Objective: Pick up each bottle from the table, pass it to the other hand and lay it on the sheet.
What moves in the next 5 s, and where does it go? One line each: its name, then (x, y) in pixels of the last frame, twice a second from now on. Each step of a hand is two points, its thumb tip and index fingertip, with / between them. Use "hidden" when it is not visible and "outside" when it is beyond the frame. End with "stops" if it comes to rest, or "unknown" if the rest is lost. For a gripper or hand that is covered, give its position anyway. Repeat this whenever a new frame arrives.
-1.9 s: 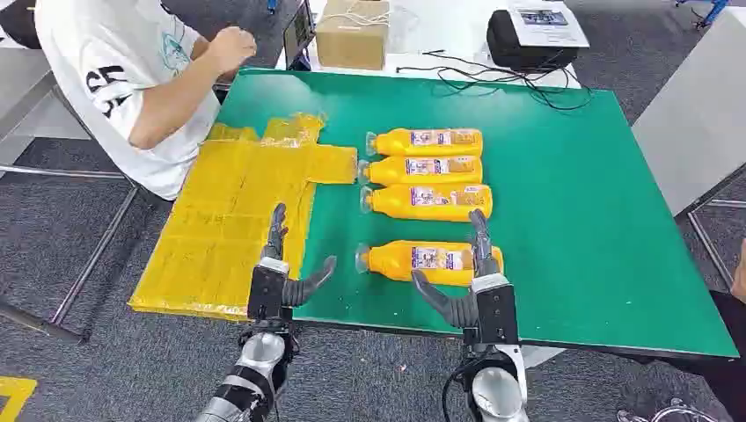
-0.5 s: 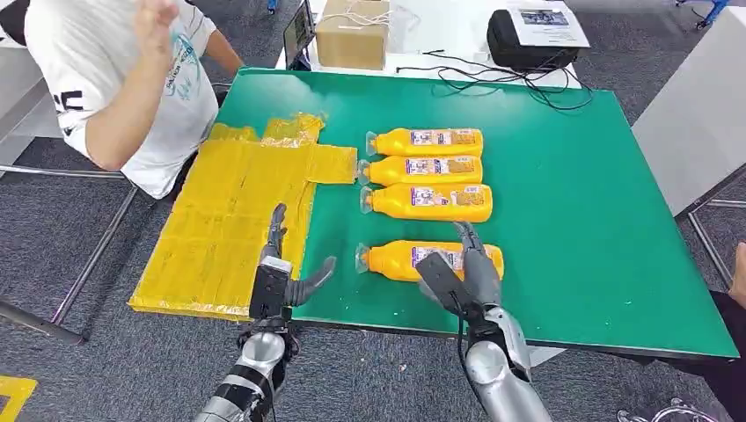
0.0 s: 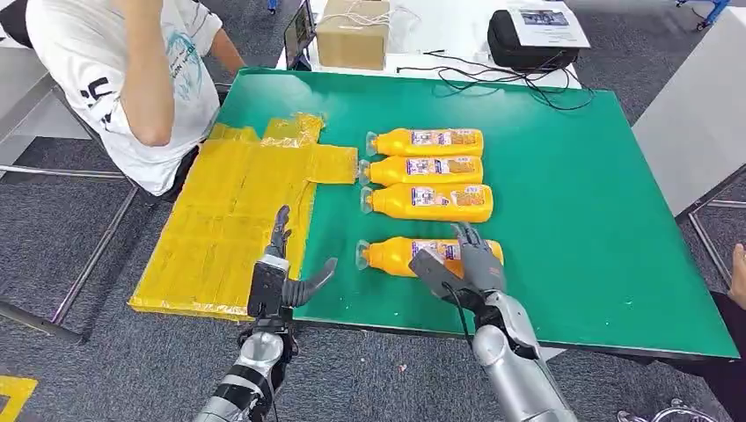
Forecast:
orange detergent bottle: (430, 258) (429, 255) (426, 252) (423, 249) (408, 241) (353, 215) (336, 196) (332, 196) (316, 203) (297, 217) (291, 226)
left robot hand: (335, 260)/(286, 207) (343, 262)/(298, 209) (341, 255)/(300, 202) (339, 247)/(301, 195) (337, 238)/(300, 186) (335, 226)/(295, 174) (339, 229)/(301, 187) (336, 232)/(307, 188) (332, 234)/(315, 185) (324, 232)/(306, 184) (313, 226)/(294, 184)
right robot hand: (428, 283)/(457, 224) (438, 282)/(455, 218) (435, 277)/(448, 219) (431, 272)/(442, 221) (416, 265)/(428, 219) (367, 249)/(386, 204) (350, 235)/(371, 183) (348, 240)/(364, 186) (342, 247)/(348, 194) (329, 260)/(332, 209) (319, 282)/(330, 219)
human hand on the left: outside (196, 27)/(223, 50) (186, 40)/(210, 56) (177, 53)/(198, 61) (169, 63)/(187, 68) (171, 64)/(187, 77) (176, 67)/(189, 77) (178, 64)/(190, 76) (186, 63)/(196, 74) (183, 58)/(197, 64) (273, 96)/(288, 100)

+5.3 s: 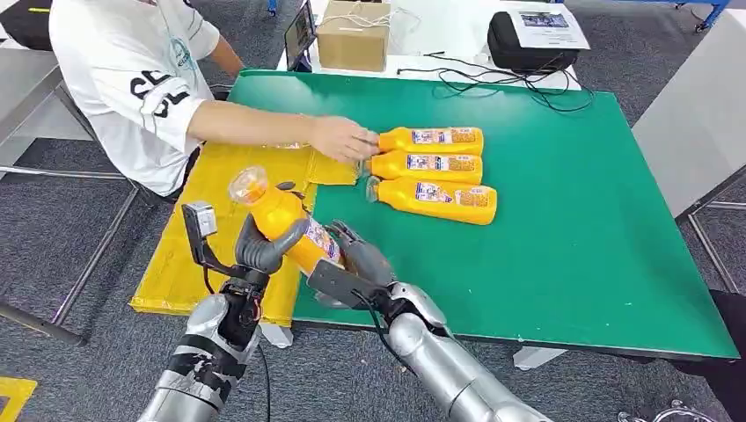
orange detergent bottle: (290, 230) (266, 224) (219, 213) (198, 228) (196, 241) (199, 242) (202, 242) (202, 244) (202, 244) (217, 220) (247, 159)
orange detergent bottle: (432, 199) (439, 203) (444, 265) (446, 277) stops
left robot hand: (307, 222)/(289, 184) (291, 218)/(267, 180) (254, 223)/(229, 178) (239, 244)/(234, 199) (230, 265)/(246, 223) (230, 265)/(250, 221) (231, 265)/(254, 218) (238, 261)/(258, 216) (240, 254)/(230, 193) (245, 243)/(214, 176) (258, 228)/(221, 170)
right robot hand: (317, 296)/(332, 223) (342, 248)/(384, 183) (397, 224)/(451, 163) (404, 225)/(456, 165) (399, 222)/(447, 160) (389, 219)/(434, 154) (379, 216)/(420, 149) (376, 217)/(415, 152) (377, 228)/(415, 166) (376, 249)/(410, 188) (378, 277)/(408, 216)
human hand on the left: (368, 136)/(380, 141) (402, 211)/(444, 196) (396, 278)/(433, 262) (388, 267)/(425, 253) (350, 151)/(363, 141) (270, 118)/(280, 117) (190, 86)/(197, 93) (160, 64)/(180, 70) (172, 106)/(189, 113) (191, 152)/(205, 164) (210, 140)/(226, 151)
second person's hand: outside outside outside (706, 308)/(711, 286) (695, 306)/(703, 284) (705, 305)/(713, 281) (714, 303)/(723, 278) (741, 317)/(744, 307) outside outside outside

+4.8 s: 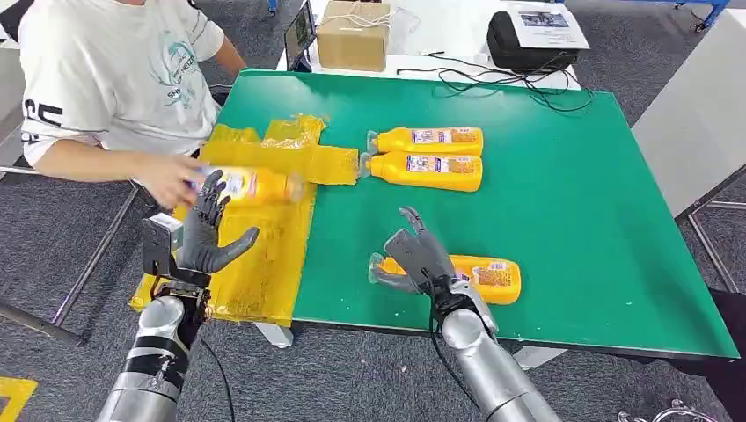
orange detergent bottle: (239, 184) (259, 120) stops
orange detergent bottle: (446, 277) (446, 277) (450, 274) (455, 270) (457, 268) (457, 268) (457, 268) (463, 266) (453, 259) (402, 230) (356, 203)
left robot hand: (255, 231)/(219, 171) (261, 224)/(223, 168) (258, 227)/(221, 171) (256, 229)/(219, 174) (252, 232)/(216, 178) (248, 235)/(211, 181) (242, 238)/(204, 185) (236, 239)/(198, 186) (242, 234)/(205, 179) (276, 232)/(242, 180) (311, 238)/(289, 184)
right robot hand: (374, 270)/(404, 209) (385, 288)/(414, 226) (395, 286)/(425, 227) (404, 284)/(437, 229) (413, 283)/(446, 229) (421, 283)/(452, 229) (436, 287)/(463, 232) (455, 291)/(476, 239) (454, 283)/(466, 241) (404, 263)/(422, 218) (359, 240)/(384, 195)
human hand on the left: (198, 164)/(210, 178) (227, 104)/(251, 110) (225, 102)/(248, 99) (222, 100)/(246, 89) (218, 93)/(240, 78) (211, 78)/(228, 66) (203, 66)/(217, 62) (193, 57)/(210, 63) (183, 53)/(197, 57) (183, 51)/(198, 55) (188, 41)/(207, 44)

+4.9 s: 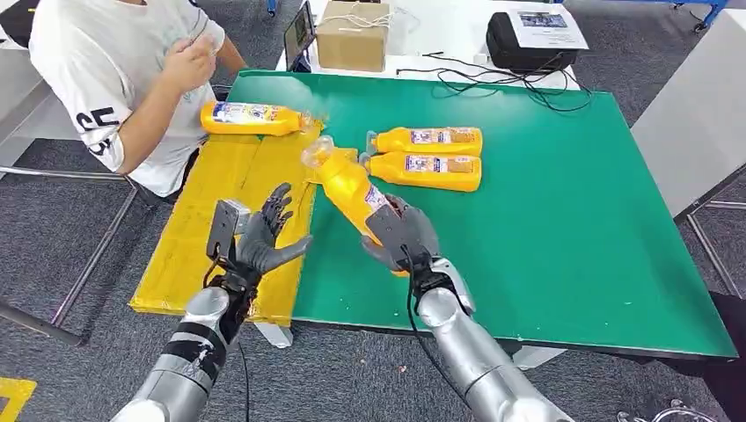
orange detergent bottle: (360, 204) (338, 198) (318, 216) (298, 234) (291, 241) (262, 228) (238, 213) (237, 226) (242, 238) stops
orange detergent bottle: (423, 170) (423, 170) (425, 171) (426, 172) (452, 239) (448, 267) (444, 270) stops
left robot hand: (310, 238)/(287, 184) (317, 238)/(297, 185) (311, 241)/(296, 186) (304, 244)/(294, 186) (295, 244)/(293, 200) (280, 227)/(266, 190) (263, 227)/(248, 184) (258, 250)/(263, 208) (260, 263)/(279, 224) stops
right robot hand: (362, 240)/(388, 196) (346, 239)/(369, 192) (330, 256)/(345, 207) (313, 274)/(320, 222) (302, 283)/(321, 211) (334, 249)/(369, 181) (365, 222)/(409, 162) (374, 211)/(420, 150) (368, 209)/(411, 146) (360, 209)/(400, 145) (354, 210)/(393, 146)
human hand on the left: (189, 41)/(210, 42) (183, 43)/(196, 51) (275, 107)/(295, 104) (367, 170)/(395, 157) (396, 244)/(423, 230) (375, 277)/(406, 266) (346, 112)/(373, 120) (246, 21)/(265, 32) (183, 25)/(198, 30) (176, 40)/(190, 41) (170, 52)/(184, 51)

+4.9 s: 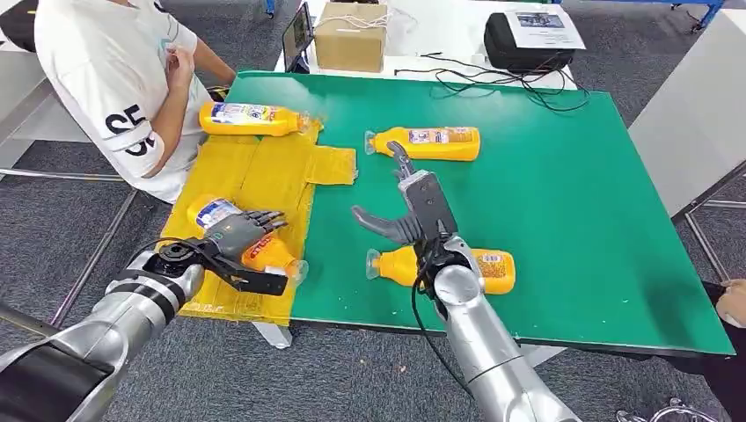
orange detergent bottle: (246, 237) (245, 239) (247, 239) (255, 189) (254, 146) (253, 138) stops
orange detergent bottle: (442, 269) (442, 269) (442, 269) (442, 269) (442, 269) (443, 266) (444, 259) (449, 255) (417, 235) (375, 212) (339, 199)
left robot hand: (262, 259)/(286, 222) (251, 265)/(253, 210) (238, 265)/(216, 191) (240, 241)/(203, 173) (238, 236)/(197, 170) (238, 236)/(197, 171) (239, 236)/(198, 170) (241, 234)/(201, 168) (269, 236)/(237, 174) (304, 240)/(281, 182) (330, 234)/(305, 185)
right robot hand: (353, 209)/(392, 143) (358, 218)/(397, 155) (360, 239)/(395, 176) (369, 274)/(395, 210) (392, 285)/(425, 225) (411, 284)/(443, 232) (421, 279)/(447, 229) (438, 277)/(453, 230) (410, 261)/(427, 215) (371, 241)/(393, 196) (342, 234)/(363, 183)
human hand on the left: (171, 51)/(184, 50) (166, 53)/(182, 52) (166, 59)/(186, 62) (206, 135)/(218, 158) (210, 124)/(224, 140) (183, 75)/(197, 83) (168, 61)/(185, 67) (179, 65)/(194, 71) (180, 73)/(194, 78) (178, 82)/(191, 86) (185, 129)/(195, 138)

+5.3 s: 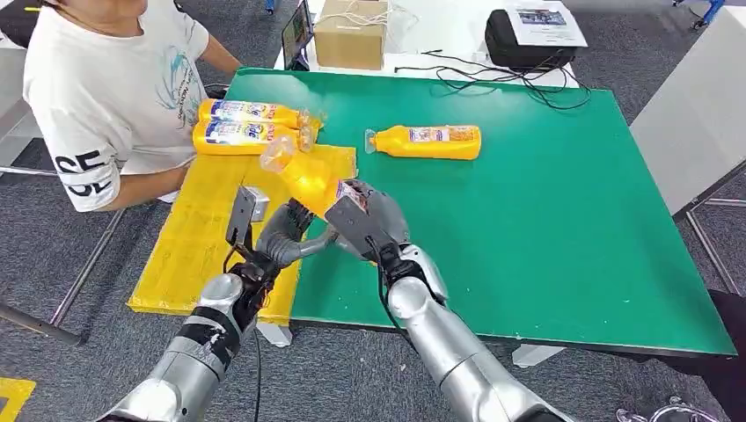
orange detergent bottle: (330, 197) (308, 210) (304, 217) (304, 222) (303, 223) (265, 211) (225, 202) (211, 197) (219, 209) (228, 235) (233, 234)
orange detergent bottle: (425, 142) (425, 142) (425, 142) (425, 142) (435, 176) (431, 238) (417, 255) stops
left robot hand: (336, 232)/(305, 189) (312, 237)/(312, 175) (303, 235)/(307, 174) (296, 239)/(304, 182) (291, 239)/(303, 183) (266, 212)/(257, 172) (225, 203)/(208, 170) (239, 214)/(202, 174) (237, 237)/(246, 184) (242, 267)/(267, 233) (247, 268)/(273, 234)
right robot hand: (336, 237)/(354, 181) (317, 253)/(326, 192) (316, 259)/(323, 200) (310, 262)/(316, 202) (305, 263)/(312, 200) (326, 242)/(362, 171) (357, 226)/(401, 159) (382, 216)/(431, 153) (381, 218)/(428, 154) (379, 209)/(424, 142) (374, 212)/(418, 143)
human hand on the right: outside (225, 84)/(233, 82) (221, 61)/(231, 70) (384, 148)/(424, 126) (397, 183)/(434, 166) (383, 233)/(422, 230) (349, 243)/(375, 241) (260, 159)/(285, 173) (207, 12)/(225, 8) (194, 79)/(206, 91) (237, 68)/(248, 63)
second person's hand: outside outside outside outside outside outside outside outside outside (741, 296)/(744, 280) (734, 287)/(739, 265)

